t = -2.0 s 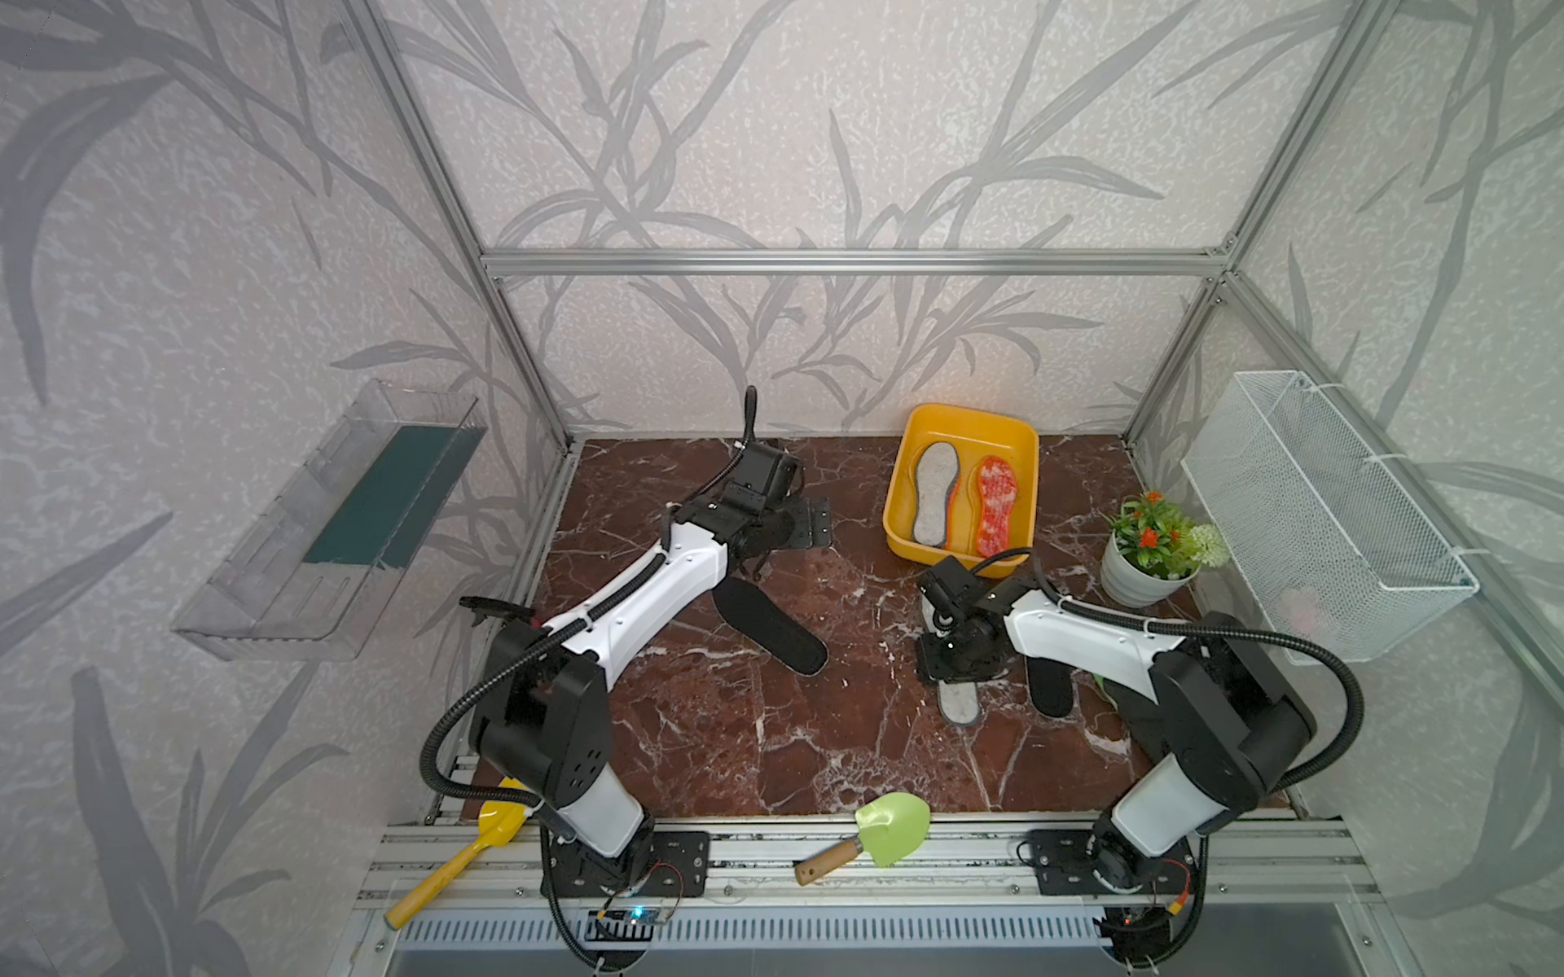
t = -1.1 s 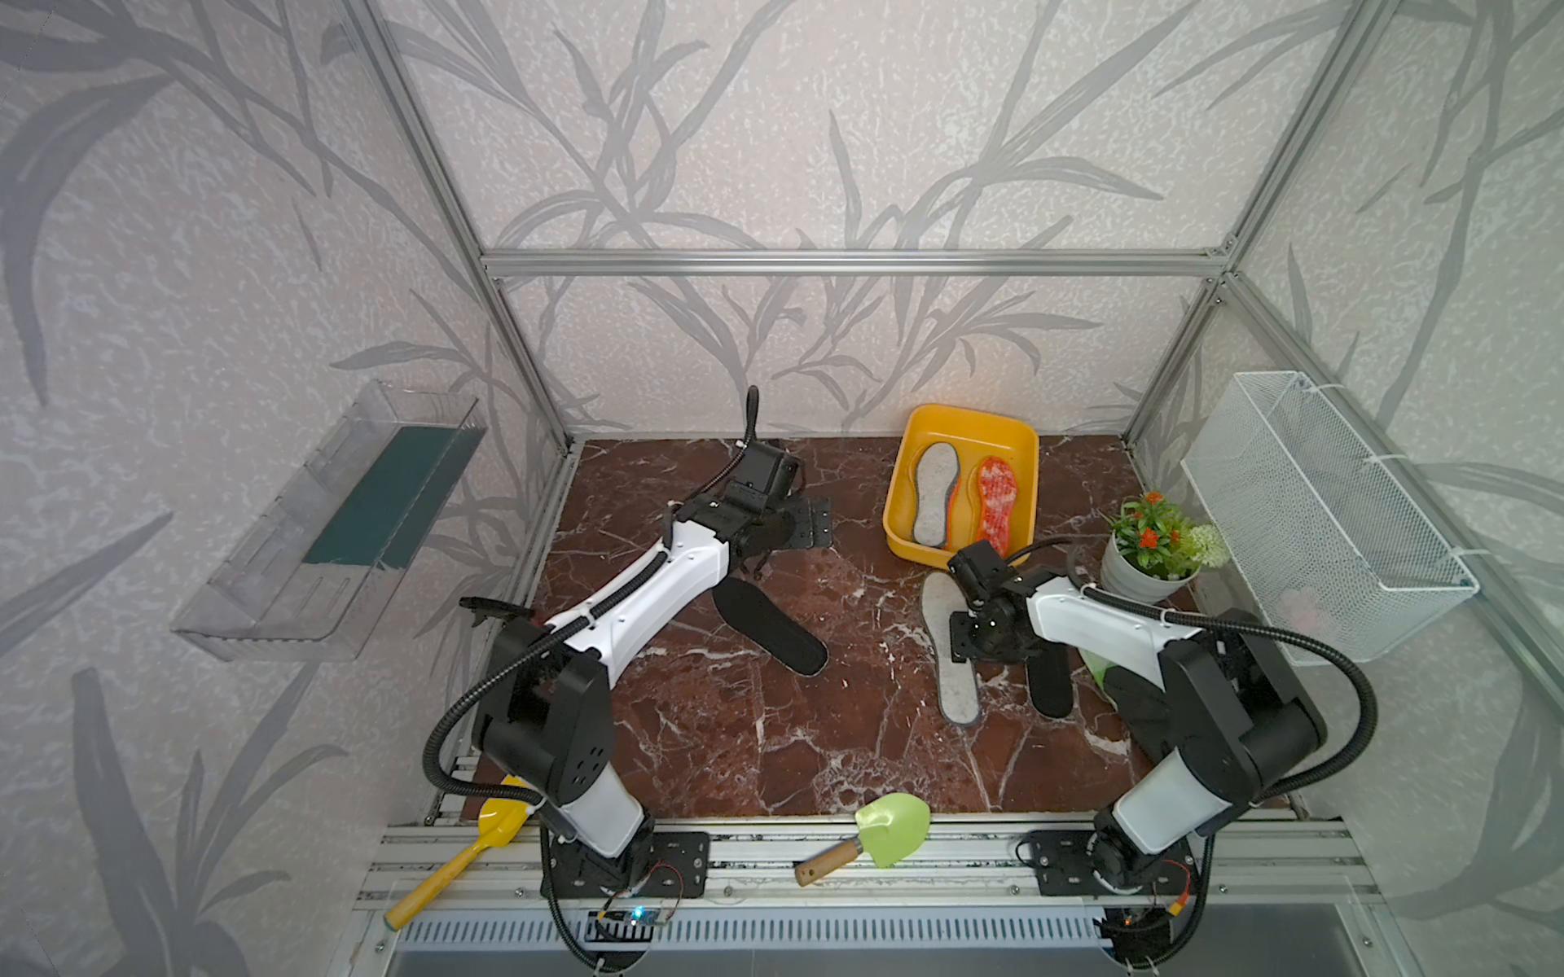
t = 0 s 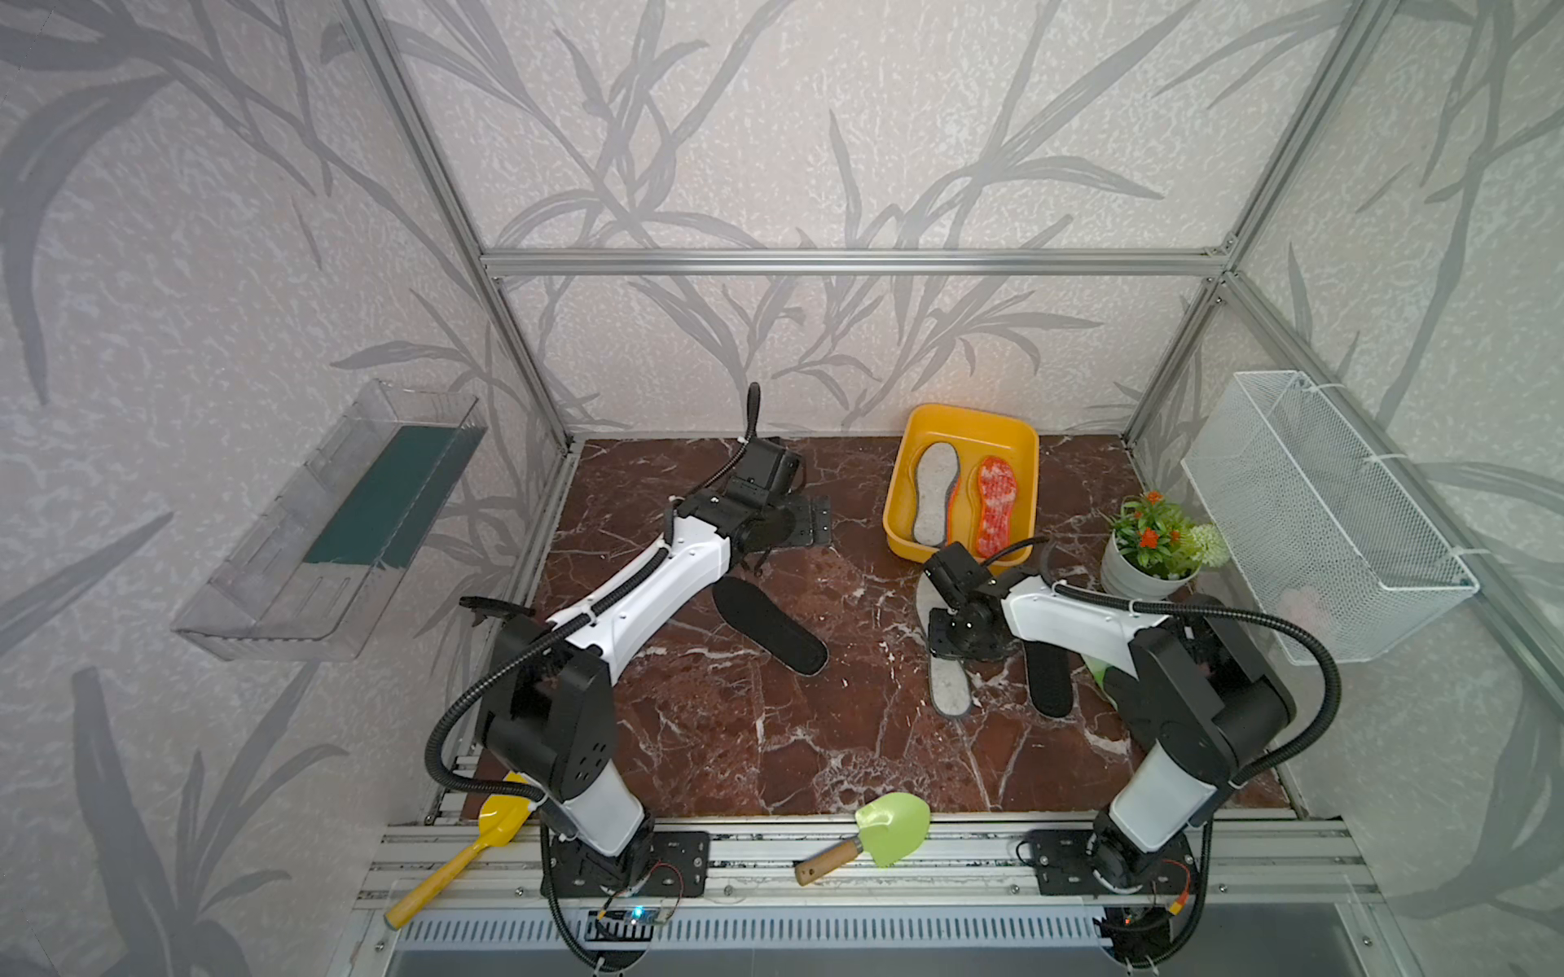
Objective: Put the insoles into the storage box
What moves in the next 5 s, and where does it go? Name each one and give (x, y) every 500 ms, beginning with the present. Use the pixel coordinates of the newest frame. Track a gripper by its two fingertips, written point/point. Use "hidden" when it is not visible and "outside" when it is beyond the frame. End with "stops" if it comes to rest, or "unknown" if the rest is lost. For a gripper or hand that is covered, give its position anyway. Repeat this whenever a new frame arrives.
light grey insole: (941, 642) (942, 642) (944, 651) (942, 655) (984, 558) (1007, 495) (997, 498) stops
robot's left gripper: (769, 525)/(828, 520) (768, 526)/(827, 521) (764, 524)/(823, 518) (755, 522)/(813, 512) (752, 519)/(811, 508) (751, 517)/(810, 506) (748, 516)/(807, 505) (743, 518)/(802, 505) (741, 518)/(800, 506) (736, 521)/(795, 508) (727, 520)/(786, 506)
robot's right gripper: (948, 650)/(955, 650) (950, 649)/(953, 650) (956, 661)/(959, 661) (948, 662)/(951, 662) (974, 564)/(976, 564) (1019, 482)/(1022, 483) (997, 502)/(999, 502) stops

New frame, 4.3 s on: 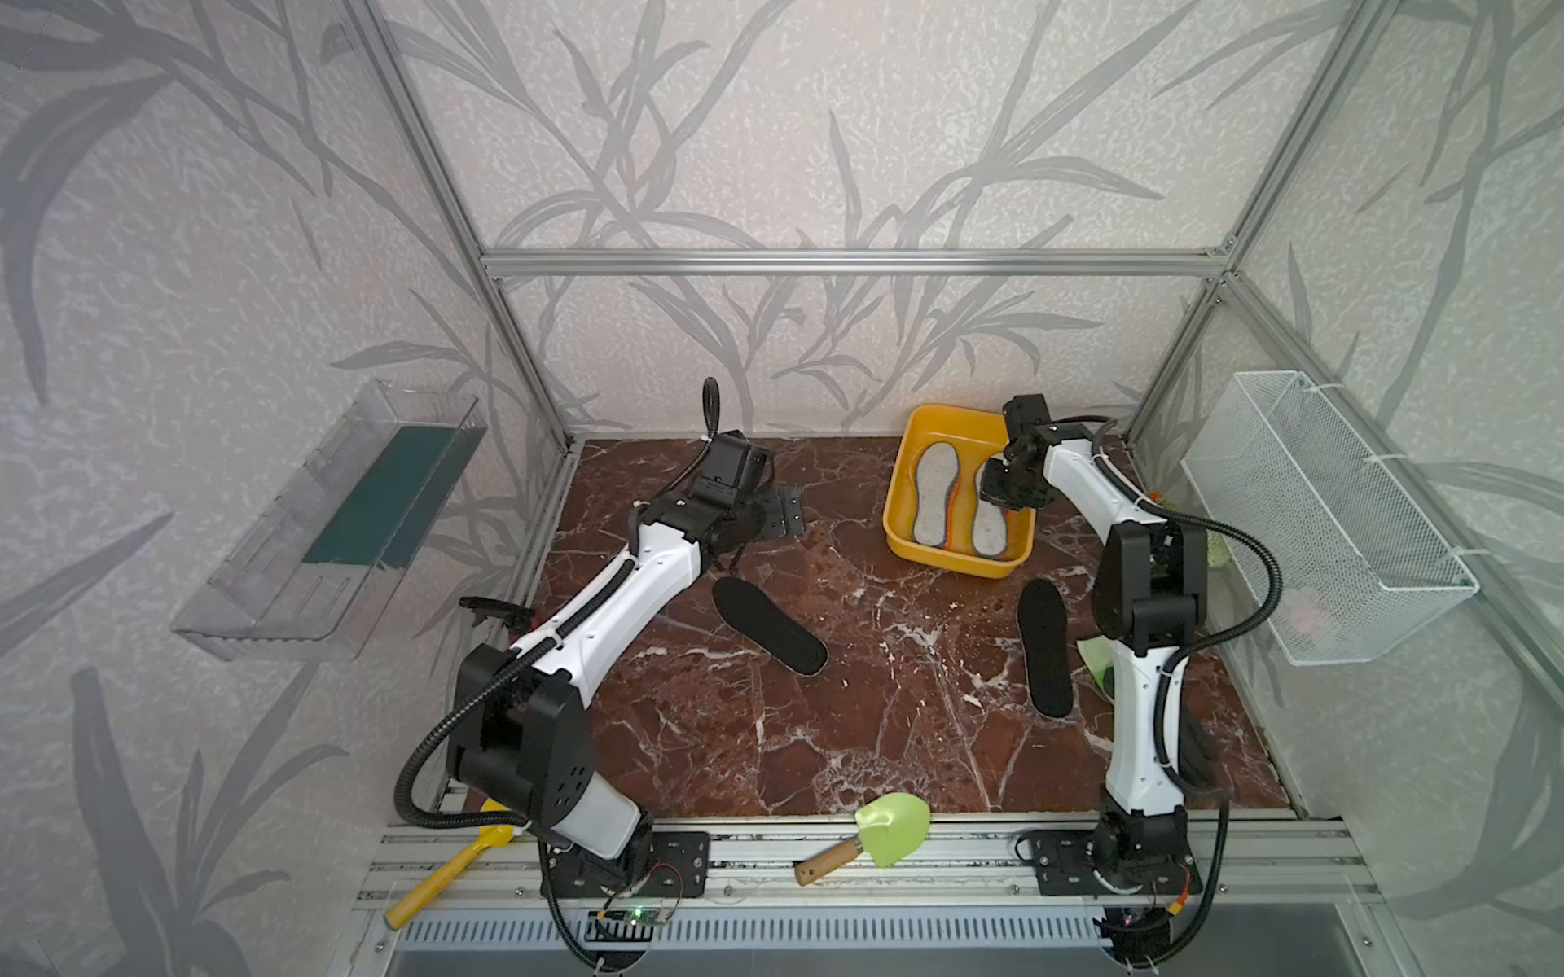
robot's left gripper: (737, 520)/(796, 508) (728, 519)/(788, 505) (726, 522)/(785, 508) (726, 522)/(785, 508) (721, 527)/(781, 513) (718, 533)/(777, 518) (708, 566)/(765, 545) (702, 632)/(757, 605) (676, 645)/(725, 606) (671, 636)/(719, 595) (668, 633)/(715, 591)
robot's right gripper: (996, 500)/(999, 501) (1001, 504)/(1007, 505) (998, 502)/(1003, 503) (992, 505)/(1002, 508) (989, 492)/(1011, 498) (990, 485)/(1015, 491) (980, 484)/(1004, 489) (875, 540)/(893, 531) (818, 639)/(835, 621) (808, 655)/(826, 633) (803, 657)/(821, 634)

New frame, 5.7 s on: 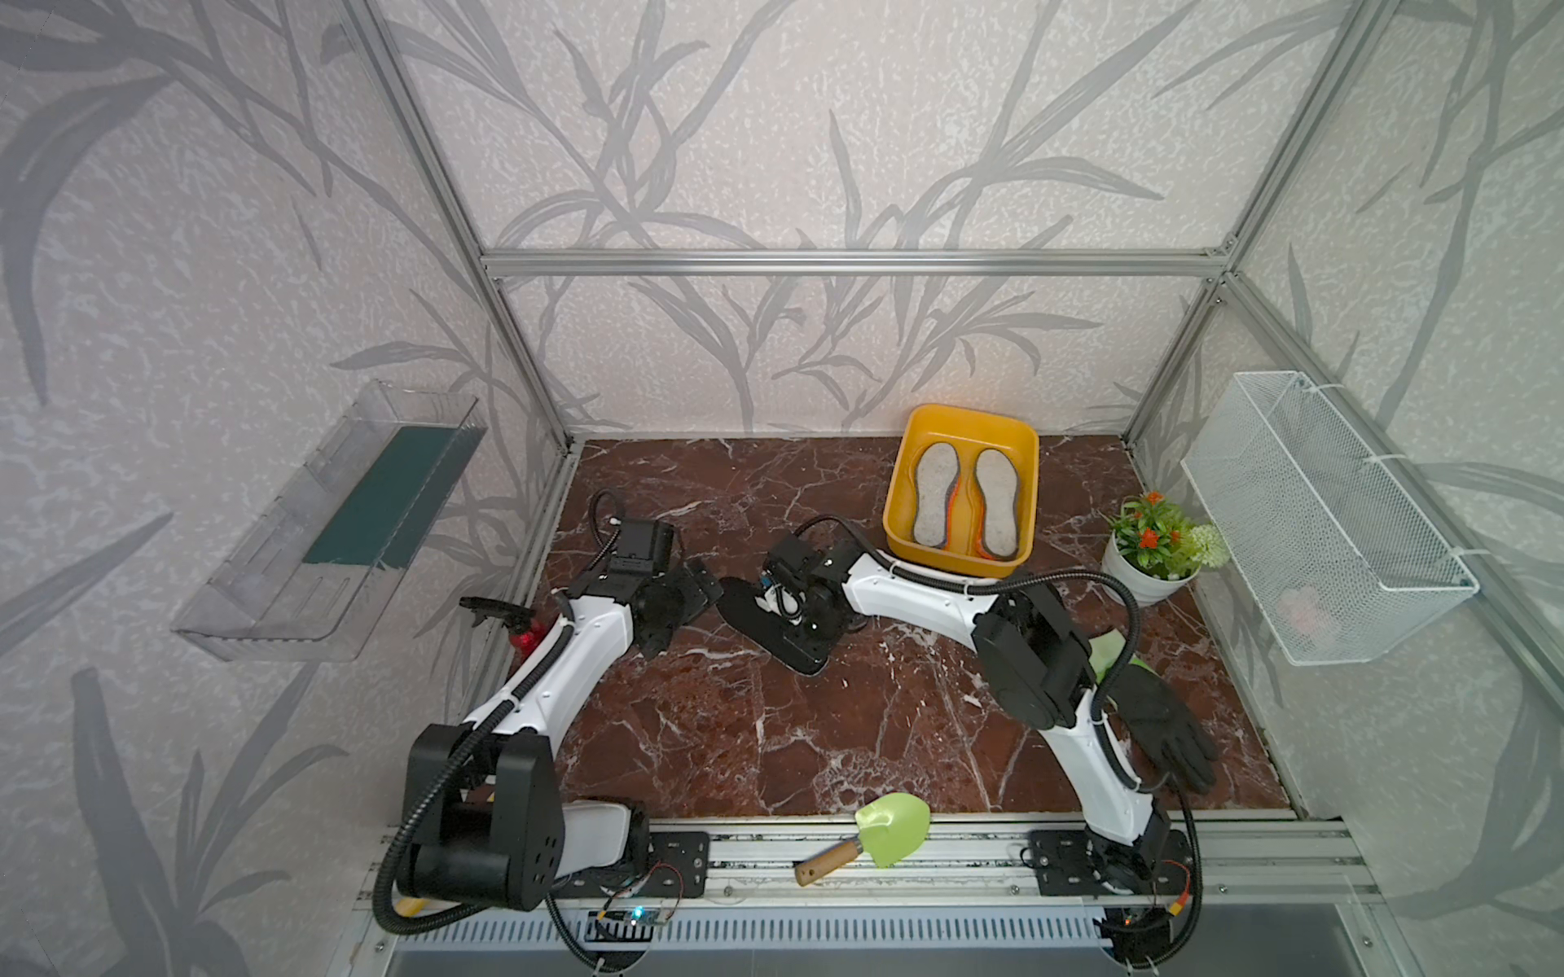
black insole: (770, 625) (772, 622) (787, 590) (849, 499) (955, 445) (941, 468) (936, 482) stops
robot's left gripper: (668, 633)/(714, 591) (666, 630)/(712, 588) (658, 620)/(703, 576) (662, 609)/(705, 563) (666, 596)/(708, 551) (667, 596)/(709, 551) (670, 599)/(712, 553) stops
robot's right gripper: (806, 655)/(813, 646) (811, 648)/(812, 646) (813, 622)/(814, 621) (878, 532)/(879, 531) (960, 477)/(961, 477) (948, 504)/(949, 505) (945, 512)/(946, 513) (943, 522)/(944, 522) (940, 519)/(954, 523) (940, 509)/(974, 517) (993, 526)/(1045, 537)

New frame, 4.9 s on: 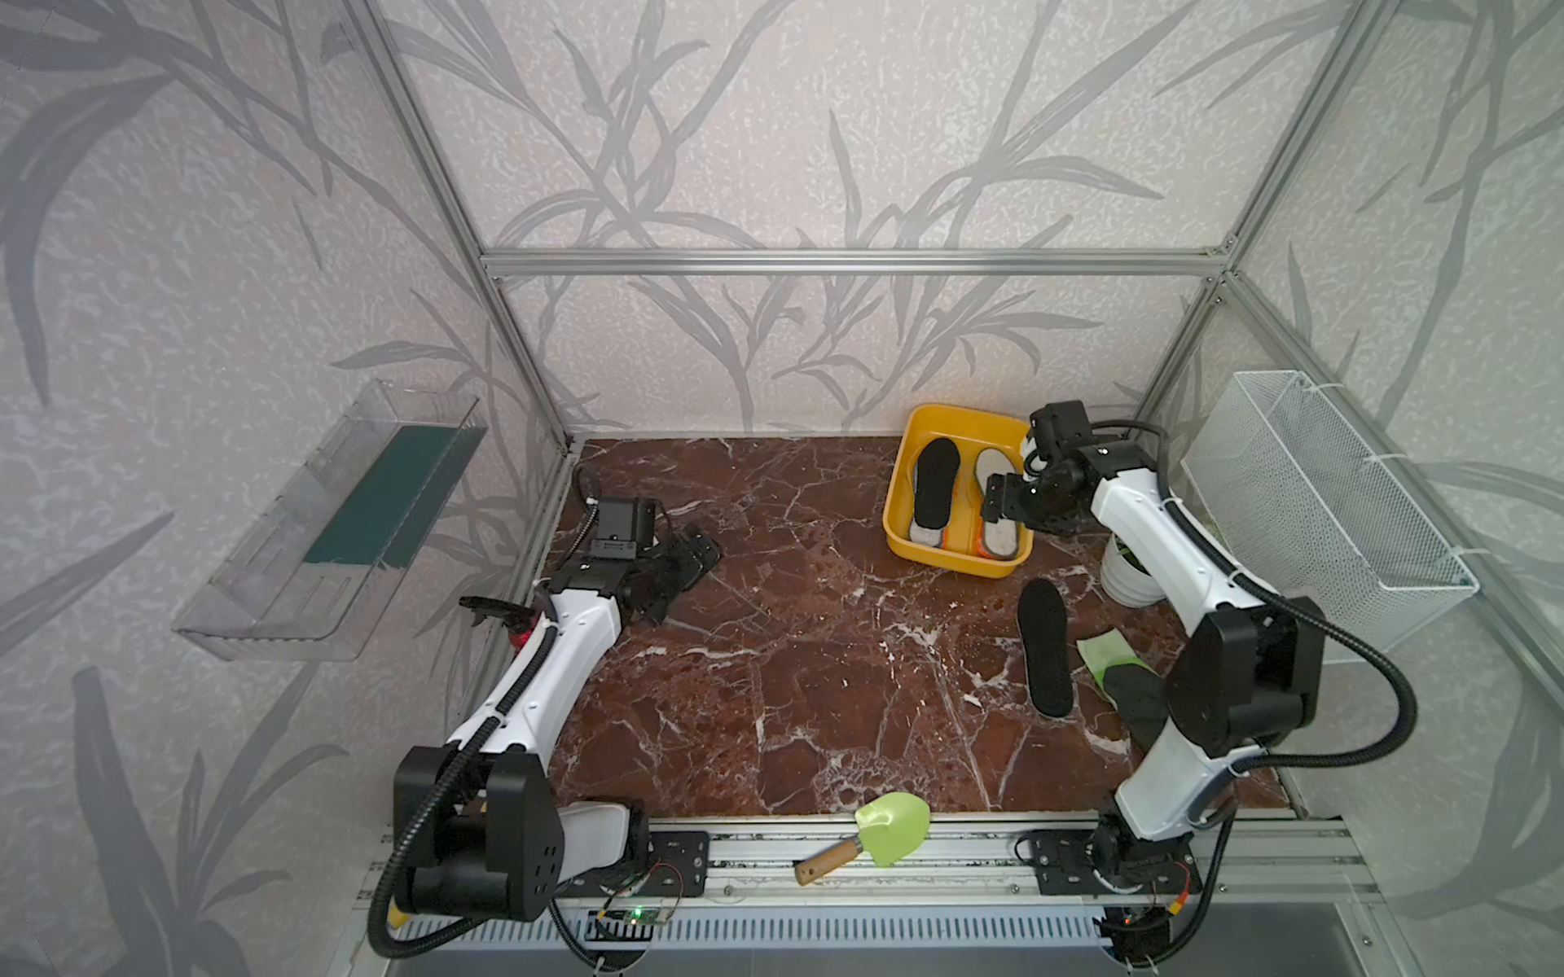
black insole: (1046, 647) (1046, 647) (1046, 647) (1046, 647) (1046, 647) (1046, 645) (1046, 644) (1044, 638) (1044, 610) (1049, 571) (1028, 508)
robot's left gripper: (678, 593)/(719, 549) (690, 577)/(732, 536) (704, 572)/(746, 534) stops
robot's right gripper: (983, 512)/(1034, 523) (1040, 634)/(1094, 653) (1034, 658)/(1076, 674) (1035, 668)/(1072, 683) (1038, 670)/(1064, 680) (1046, 674)/(1058, 679) (1055, 677)/(1057, 678) (1051, 670)/(1052, 671) (1052, 643)/(1053, 643) (1054, 618)/(1056, 619) (1035, 515)/(1037, 515)

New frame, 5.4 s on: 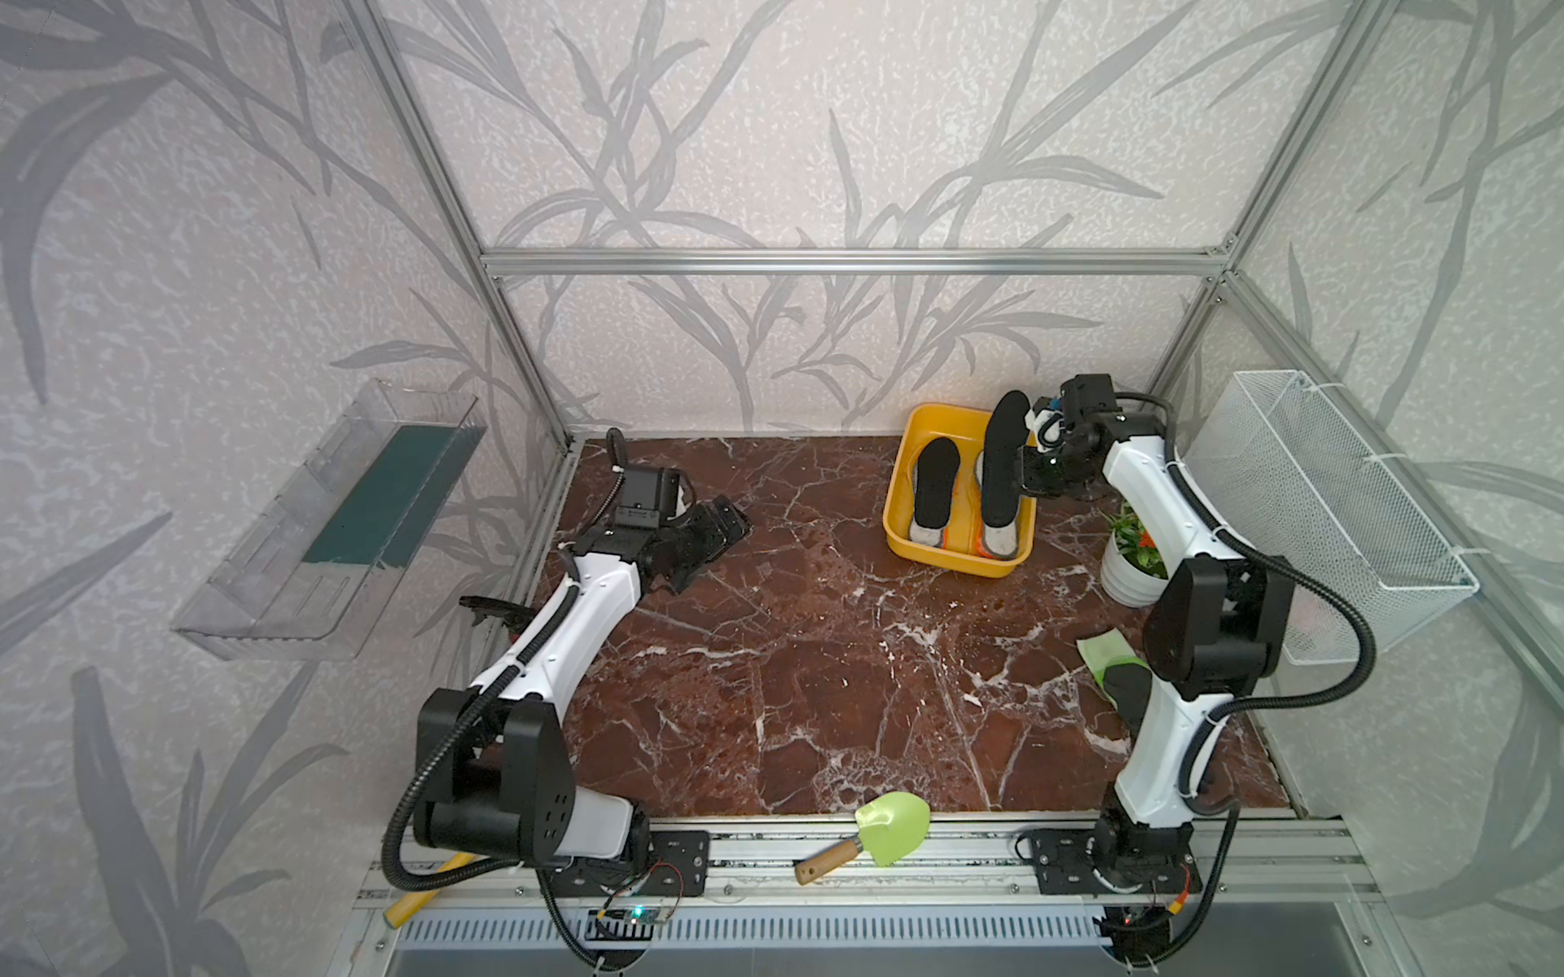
black insole: (1004, 457) (995, 484) stops
robot's left gripper: (708, 562)/(750, 524) (708, 563)/(751, 525) (707, 563)/(750, 525) (707, 563)/(750, 526) (704, 564)/(748, 527) (703, 564)/(747, 526) (702, 564)/(746, 526) (699, 566)/(744, 528) (685, 564)/(733, 529) (652, 559)/(710, 531) (613, 568)/(677, 548)
robot's right gripper: (1016, 487)/(1017, 488) (1006, 509)/(1007, 509) (1007, 514)/(1008, 514) (1007, 519)/(1009, 519) (1007, 515)/(1008, 516) (1004, 517)/(1006, 518) (999, 509)/(1015, 511) (999, 506)/(1021, 509) (1013, 489)/(1041, 492) (1022, 534)/(1057, 535) (1028, 570)/(1064, 570)

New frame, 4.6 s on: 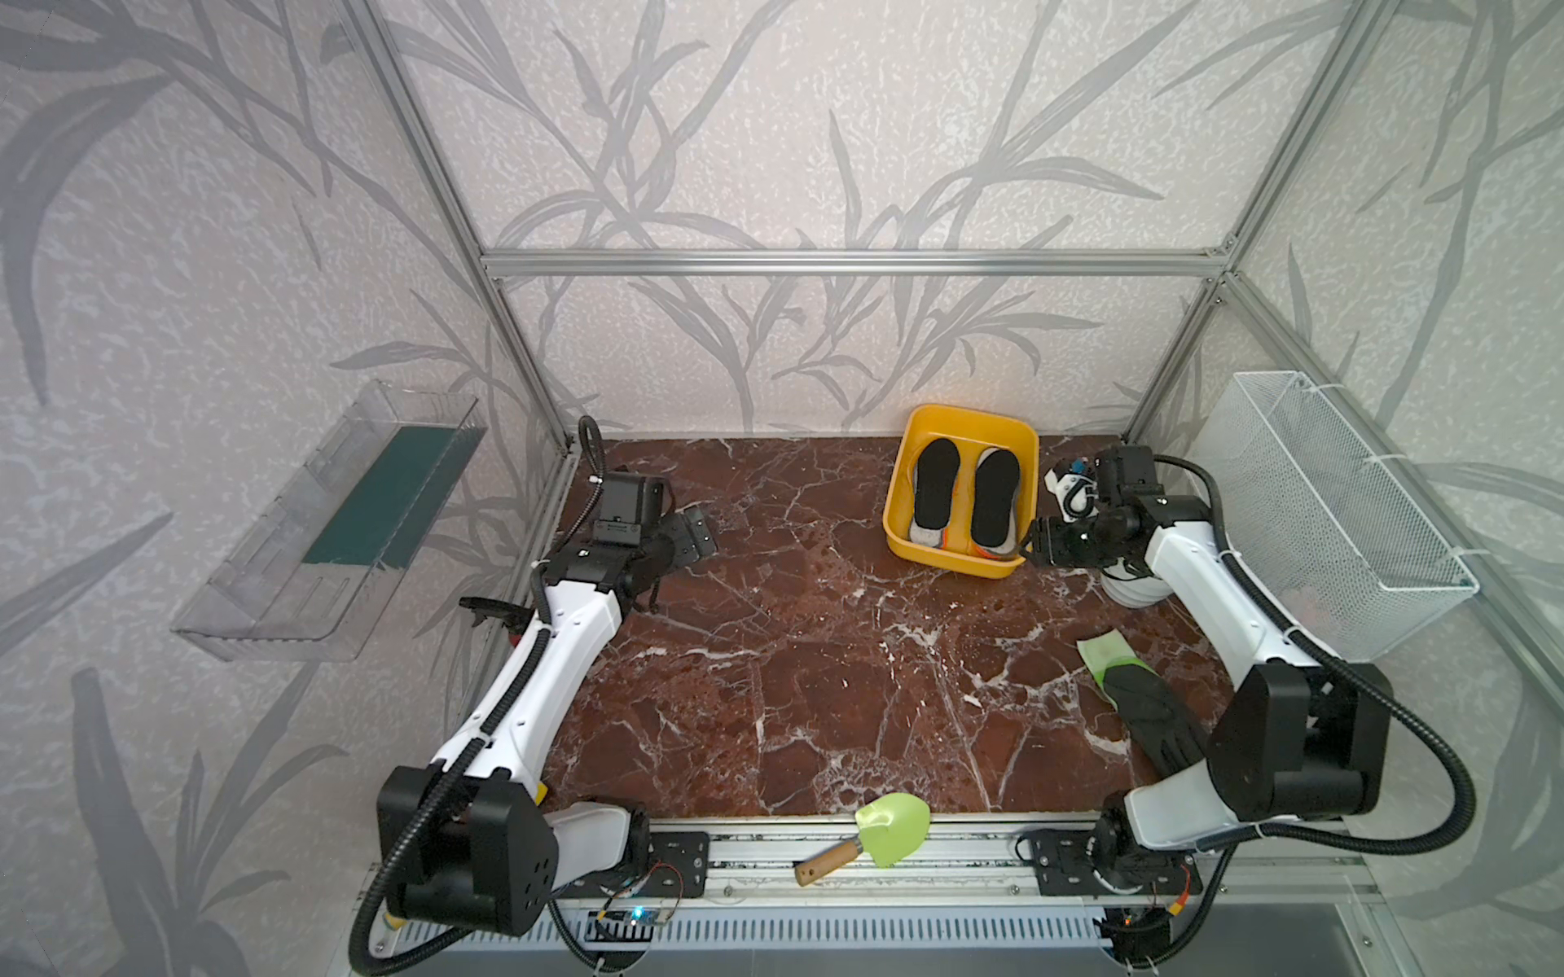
robot's left gripper: (644, 556)/(703, 530) (607, 567)/(672, 548) (605, 561)/(670, 547) (611, 566)/(674, 559) stops

